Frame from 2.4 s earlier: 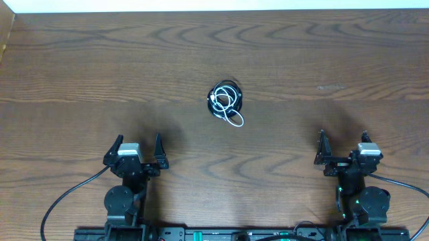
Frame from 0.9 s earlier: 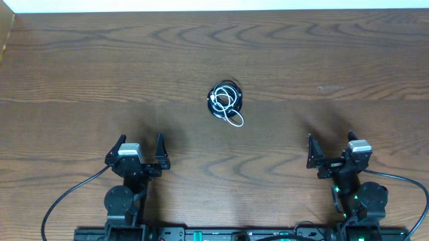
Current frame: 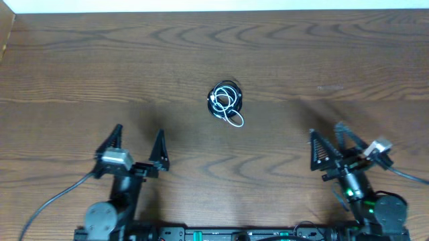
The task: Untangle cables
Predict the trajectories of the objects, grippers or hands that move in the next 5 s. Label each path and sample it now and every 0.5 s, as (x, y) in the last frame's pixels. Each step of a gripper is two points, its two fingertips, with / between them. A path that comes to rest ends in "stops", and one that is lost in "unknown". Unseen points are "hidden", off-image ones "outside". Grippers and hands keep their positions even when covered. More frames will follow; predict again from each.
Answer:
black cable: (225, 99) (225, 99) (225, 99) (225, 99) (225, 99) (229, 101) (249, 105) (253, 110) (253, 110) (252, 109) (245, 103)
white cable: (225, 104) (225, 104) (225, 104) (225, 104) (225, 104) (226, 106) (232, 112) (237, 115) (237, 115) (234, 113) (227, 99)
robot's left gripper: (124, 124)/(163, 130) (129, 98)/(168, 101) (169, 106)/(197, 101) (175, 117)/(200, 106) (172, 120)/(198, 108) (173, 120)/(199, 109) (185, 115)/(208, 103) (187, 115)/(209, 104) (184, 114)/(208, 103) (184, 114)/(207, 103) (188, 114)/(211, 104)
robot's right gripper: (314, 133)/(336, 126) (320, 115)/(356, 115) (263, 129)/(290, 126) (235, 86)/(259, 81) (228, 92)/(238, 92) (234, 96)/(234, 96) (230, 74)/(230, 74) (239, 78)/(253, 76) (244, 94)/(260, 92) (246, 99)/(246, 99) (235, 59)/(235, 59)

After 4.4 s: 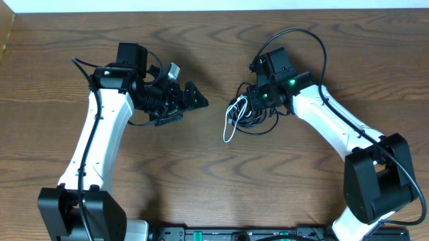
black cable: (253, 110) (247, 104) (240, 100) (239, 100) (239, 99) (238, 98) (259, 94) (262, 97) (259, 101) (255, 99) (251, 100)
white cable: (235, 115) (228, 102) (226, 86) (229, 84) (233, 83) (237, 82) (261, 77) (262, 92) (259, 106) (256, 93) (251, 99)
robot's left gripper: (184, 114)/(207, 103) (186, 114)/(209, 103) (199, 115)/(224, 108) (202, 103)/(225, 92) (190, 87)/(210, 75) (182, 93)/(193, 87) (197, 96)/(210, 90) (205, 99)/(221, 92) (209, 100)/(224, 92) (220, 104)/(235, 96) (224, 101)/(239, 92)
robot's right gripper: (250, 99)/(250, 99) (234, 67)/(234, 67) (237, 46)/(237, 46) (236, 43)/(236, 43) (231, 40)/(231, 40) (262, 30)/(262, 30) (276, 24)/(276, 24) (280, 24)/(280, 24) (273, 9)/(273, 9) (247, 32)/(247, 32) (244, 36)/(244, 36)

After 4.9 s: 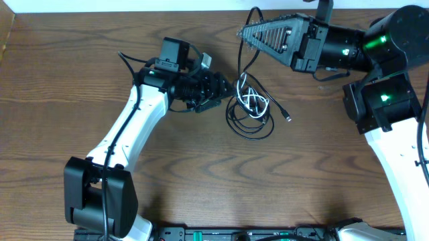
black cable: (251, 100) (251, 101) (251, 102) (250, 108) (249, 112) (248, 110) (240, 116) (238, 119) (236, 117) (230, 117) (224, 117)
white cable: (251, 99) (251, 100) (249, 103) (242, 111) (236, 117) (241, 106) (238, 101) (238, 97) (233, 95) (224, 96) (217, 97)
robot's left gripper: (222, 100)/(237, 92) (224, 97)/(239, 89) (232, 98)/(235, 96) (213, 105)/(214, 105) (240, 94)/(241, 94) (251, 71)/(252, 71) (240, 63)/(241, 62) (246, 54)/(246, 53) (247, 53)/(247, 52) (246, 52)/(246, 51) (241, 48)/(242, 47)
robot's right gripper: (245, 35)/(245, 35) (242, 38)/(242, 38) (242, 39)/(242, 39) (275, 42)/(275, 42) (308, 70)/(310, 71) (296, 73)/(327, 82) (275, 82)/(307, 85) (254, 91)/(281, 87) (240, 95)/(259, 94) (229, 99)/(240, 100) (218, 96)/(232, 98)

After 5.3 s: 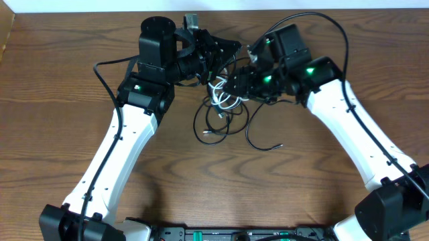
black cable: (226, 115) (228, 113) (230, 113) (232, 115) (231, 116) (227, 115) (226, 114) (226, 113) (224, 112) (220, 114) (217, 116)
white cable: (226, 94) (225, 93) (225, 99) (225, 107) (223, 112) (218, 113) (214, 111) (211, 107) (211, 113) (208, 116) (199, 118)
robot's left gripper: (240, 46)/(240, 45) (238, 45)/(238, 44) (237, 45)/(237, 44) (228, 62)/(228, 61) (198, 85)/(199, 84) (212, 70)/(213, 69) (223, 55)/(224, 54) (225, 55)/(226, 53) (214, 68)/(215, 67) (191, 83)/(192, 82) (154, 98)/(154, 97)
robot's right gripper: (224, 88)/(239, 92) (221, 98)/(240, 91) (225, 104)/(227, 103) (238, 101)/(238, 101) (262, 83)/(262, 83) (245, 99)/(263, 91) (221, 118)/(238, 110) (216, 108)/(222, 106) (228, 115)/(228, 115) (229, 103)/(242, 101) (204, 120)/(225, 117)

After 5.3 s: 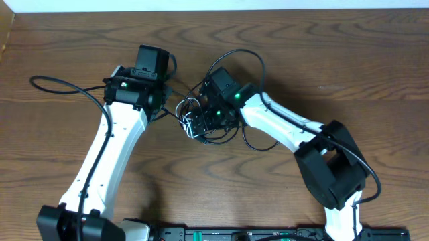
robot's left gripper: (151, 101)/(152, 100) (153, 108)/(154, 107) (153, 108)/(153, 107) (153, 108)/(153, 107) (156, 108)/(156, 107) (155, 108)/(156, 107) (155, 109)/(156, 108) (155, 109)/(156, 108) (155, 109)/(156, 108) (156, 109)/(157, 108) (145, 119)/(162, 100)
robot's right gripper: (190, 129)/(213, 124) (197, 130)/(198, 129) (208, 119)/(208, 119) (284, 60)/(284, 60) (253, 86)/(278, 78) (198, 127)/(220, 116) (193, 135)/(201, 131) (199, 137)/(199, 137) (205, 108)/(205, 108) (218, 96)/(225, 92) (200, 128)/(215, 120)

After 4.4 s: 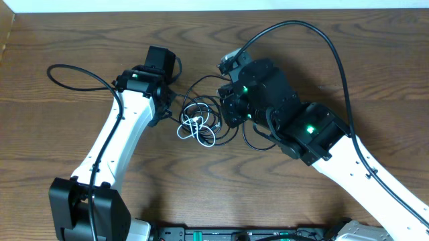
black cable: (214, 117) (214, 118) (213, 118) (210, 119) (209, 118) (209, 116) (209, 116) (211, 123) stops
white cable: (196, 125) (195, 126) (193, 127) (190, 131) (191, 129) (190, 119) (189, 114) (195, 130) (197, 137) stops
robot's left gripper: (155, 109)/(156, 108) (149, 117)/(163, 100) (135, 125)/(153, 101) (127, 129)/(143, 104) (128, 128)/(144, 104) (128, 128)/(144, 104) (128, 128)/(144, 104) (128, 128)/(144, 104) (135, 125)/(155, 104) (166, 135)/(192, 127) (177, 132)/(204, 129)
robot's right gripper: (220, 91)/(221, 91) (202, 121)/(216, 113) (190, 143)/(207, 131) (189, 144)/(195, 139) (199, 141)/(200, 141) (193, 128)/(193, 127) (193, 123)/(194, 123) (199, 108)/(200, 107) (192, 113)/(209, 101) (224, 101)/(253, 90) (226, 102)/(257, 91)

